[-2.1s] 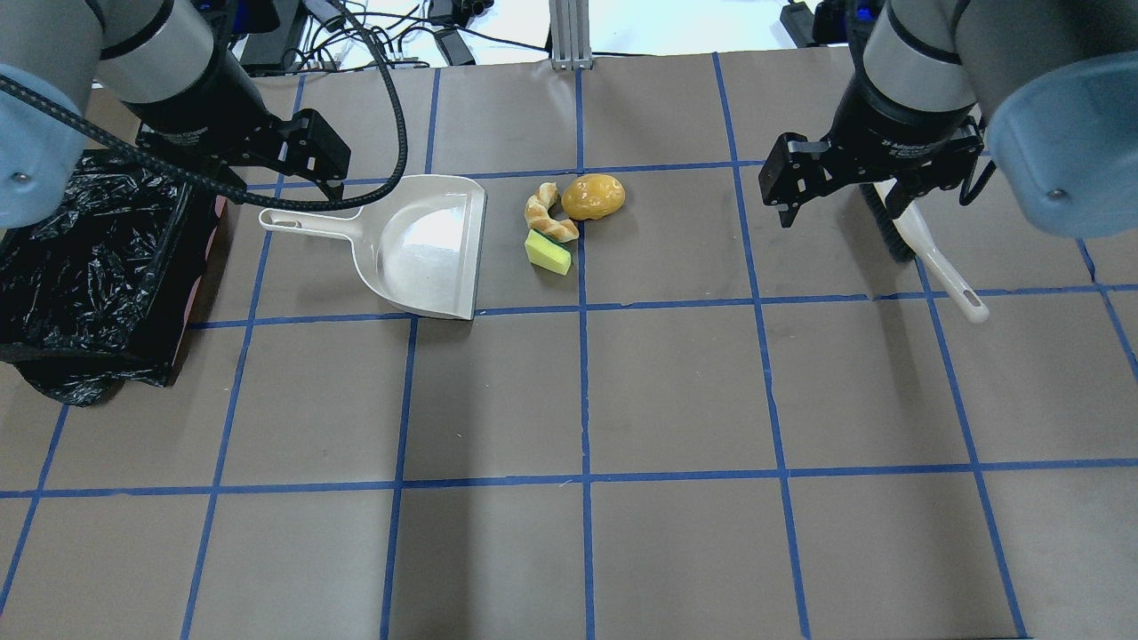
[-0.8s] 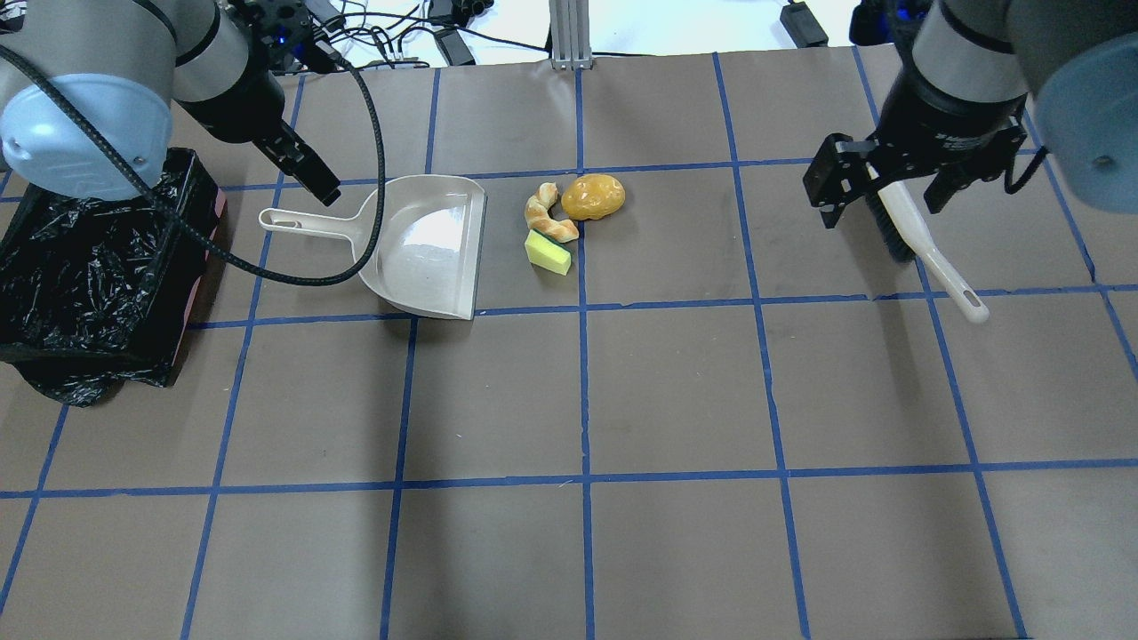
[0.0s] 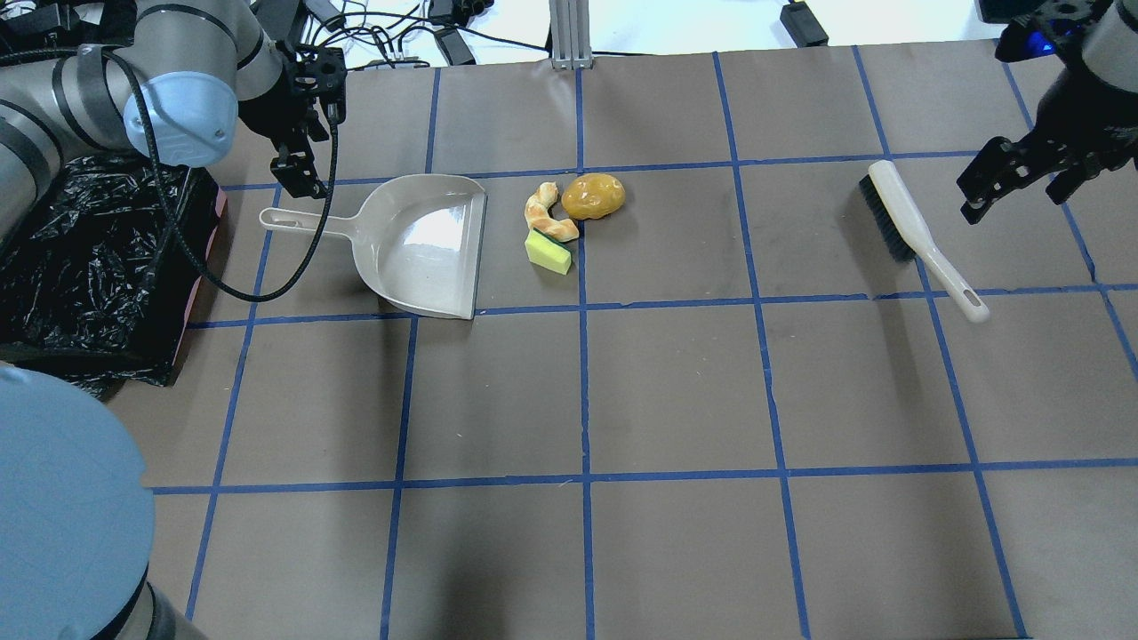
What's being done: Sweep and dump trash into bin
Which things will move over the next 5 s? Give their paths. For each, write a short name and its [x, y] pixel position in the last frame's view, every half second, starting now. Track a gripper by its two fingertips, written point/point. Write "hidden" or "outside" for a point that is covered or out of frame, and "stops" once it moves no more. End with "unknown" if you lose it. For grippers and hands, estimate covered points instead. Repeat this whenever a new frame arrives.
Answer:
white hand brush with black bristles: [912, 231] [912, 231] [912, 231] [912, 231] [912, 231] [912, 231] [912, 231] [907, 233] [903, 226] [878, 210] [784, 188]
robot's left gripper: [324, 146]/[324, 198] [324, 172]/[313, 223] [320, 192]/[309, 242] [316, 205]/[305, 254] [309, 209]/[297, 257] [308, 214]/[298, 254] [309, 225]/[300, 258] [305, 229]/[301, 247] [306, 226]/[302, 244] [308, 216]/[303, 235] [313, 214]/[308, 232]
robot's right gripper: [970, 219]/[1049, 201] [954, 263]/[1021, 248] [935, 284]/[995, 269] [924, 295]/[979, 280] [925, 300]/[972, 288] [929, 302]/[968, 293] [934, 300]/[964, 293] [940, 298]/[957, 294] [940, 294]/[957, 290] [895, 278]/[913, 277] [794, 254]/[813, 254]

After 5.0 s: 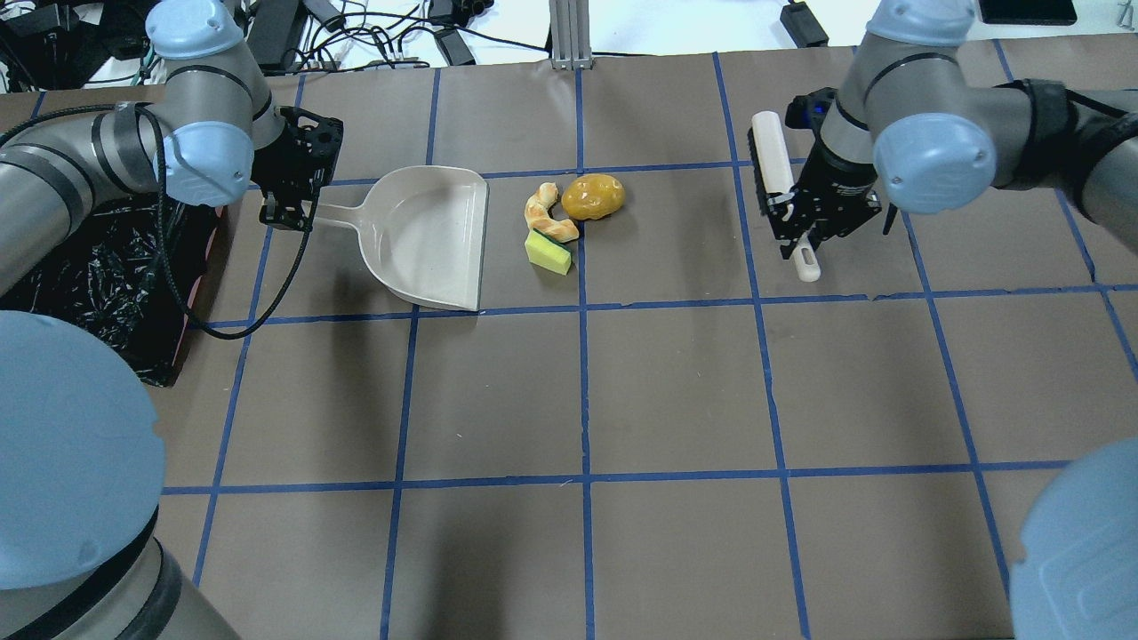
beige dustpan: [414, 235] [419, 233] [429, 231] [434, 229] [434, 229] [434, 229] [434, 229] [434, 229] [432, 226] [421, 219] [360, 193]
white hand brush with black bristles: [779, 187] [699, 204] [661, 214] [624, 227] [581, 243] [521, 242] [477, 244] [449, 237] [475, 206] [561, 172] [731, 144]
toy croissant: [548, 213] [548, 213] [548, 213] [538, 213] [517, 211] [467, 208] [435, 211] [413, 213] hidden [406, 204] [347, 180]
yellow-brown toy potato: [594, 197] [594, 197] [594, 197] [580, 199] [548, 200] [496, 194] hidden hidden hidden [441, 204] [384, 179]
yellow and green sponge: [548, 252] [548, 252] [548, 252] [546, 252] [544, 251] hidden hidden hidden hidden [416, 251] [358, 228]
robot's left gripper: [313, 214]/[308, 232] [317, 214]/[312, 232] [331, 211]/[328, 229] [334, 211]/[330, 229] [334, 211]/[330, 229] [334, 211]/[330, 229] [334, 211]/[330, 229] [333, 210]/[329, 228] [332, 209]/[328, 226] [319, 200]/[315, 219] [258, 184]/[255, 203]
robot's right gripper: [787, 254]/[806, 254] [699, 270]/[717, 271] [658, 281]/[676, 282] [622, 297]/[640, 298] [574, 311]/[592, 314] [507, 311]/[526, 314] [446, 316]/[465, 321] [419, 299]/[438, 306] [430, 280]/[449, 288] [535, 248]/[556, 255] [737, 206]/[759, 208]

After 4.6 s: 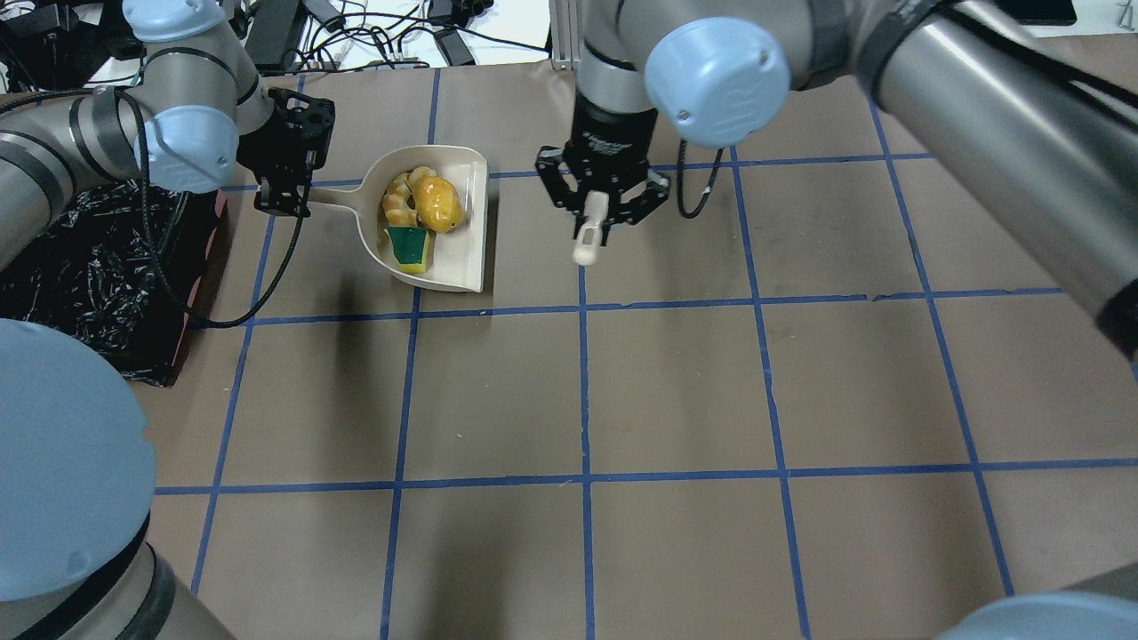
beige dustpan: [414, 217] [344, 187] [235, 184] [126, 192] [56, 219] [20, 241] [4, 265] [1, 272] [4, 265] [6, 258] [7, 239]
white hand brush with black bristles: [596, 164] [769, 138] [860, 170] [921, 203] [914, 207] [914, 204] [911, 207] [909, 213] [910, 219] stops
toy croissant: [400, 201] [332, 174] [225, 173] [117, 180] [42, 205] [13, 217] [6, 228] [7, 233] [13, 234] stops
yellow-brown toy potato: [437, 203] [369, 172] [264, 172] [157, 181] [83, 209] [44, 232] [19, 255] [33, 271] [73, 281] [112, 292] [132, 297]
yellow and green sponge: [411, 249] [344, 222] [238, 223] [130, 234] [50, 262] [11, 281] hidden hidden hidden [2, 284] [10, 287]
robot's left gripper: [311, 198]/[307, 217] [236, 179]/[233, 198] [134, 174]/[131, 195] outside outside outside outside outside outside outside outside
robot's right gripper: [576, 236]/[598, 242] [771, 204]/[794, 205] [910, 221]/[931, 222] [931, 269]/[950, 270] [929, 274]/[948, 274] [930, 267]/[948, 267] [927, 269]/[945, 270] [925, 272]/[943, 272] [916, 273]/[950, 273] [919, 258]/[982, 256] [945, 225]/[1018, 220]

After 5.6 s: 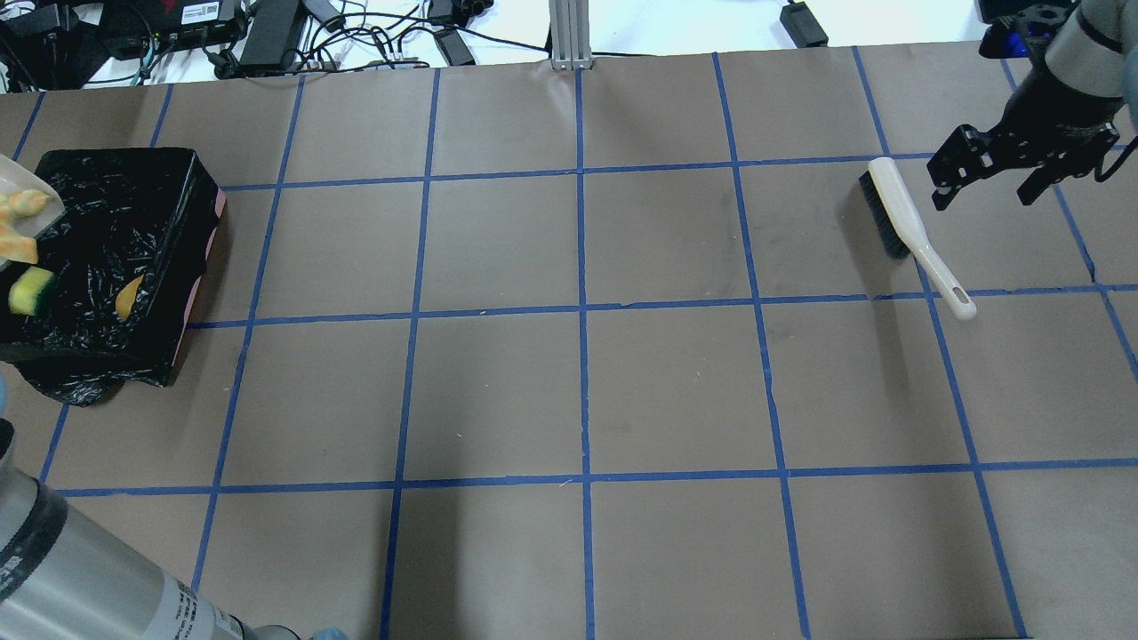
beige dustpan: [7, 204] [8, 201] [20, 189] [93, 164] [198, 148] [312, 137] [362, 181] [387, 223] [402, 234] [396, 232] [392, 232]
toy croissant: [18, 224] [85, 288] [112, 313] stops
yellow and green sponge: [30, 292] [59, 292] [71, 292] stops
robot's left gripper: outside outside outside outside [73, 98]/[62, 122] [196, 109]/[190, 132] [254, 165]/[248, 184] [292, 198]/[284, 215] stops
robot's right gripper: [940, 203]/[1020, 199] [891, 196]/[971, 188] [817, 192]/[901, 185] [801, 204]/[888, 194] stops

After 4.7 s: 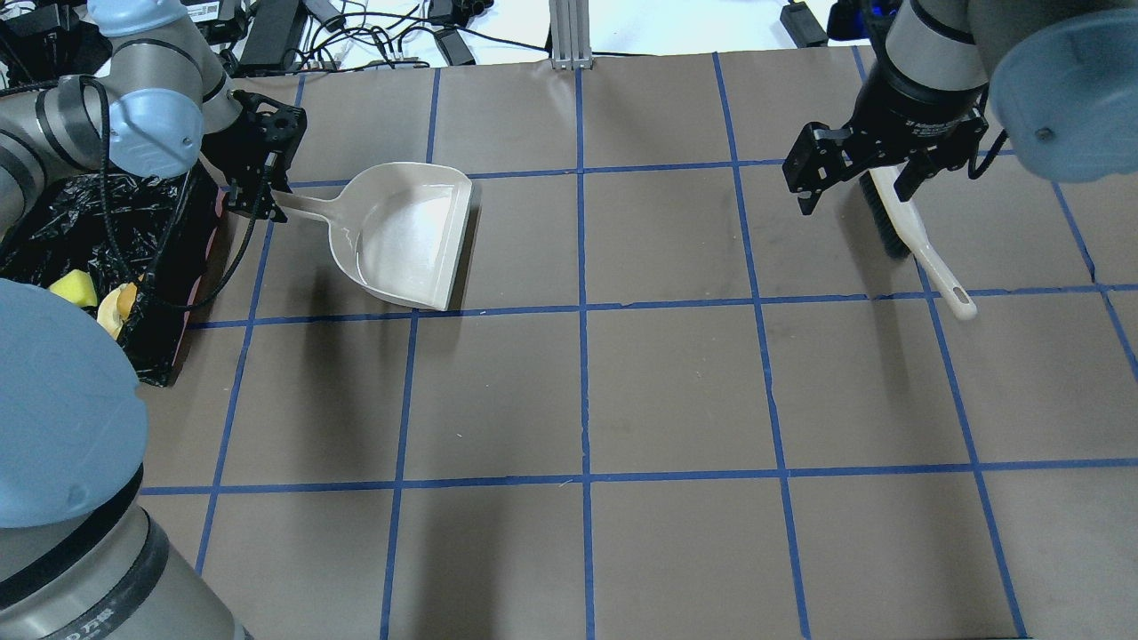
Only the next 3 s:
robot's left gripper: [291, 205]/[284, 223] [294, 206]/[286, 224] [294, 189]/[278, 229] [294, 171]/[283, 215] [310, 144]/[311, 191] [281, 130]/[318, 172] [234, 153]/[310, 165]

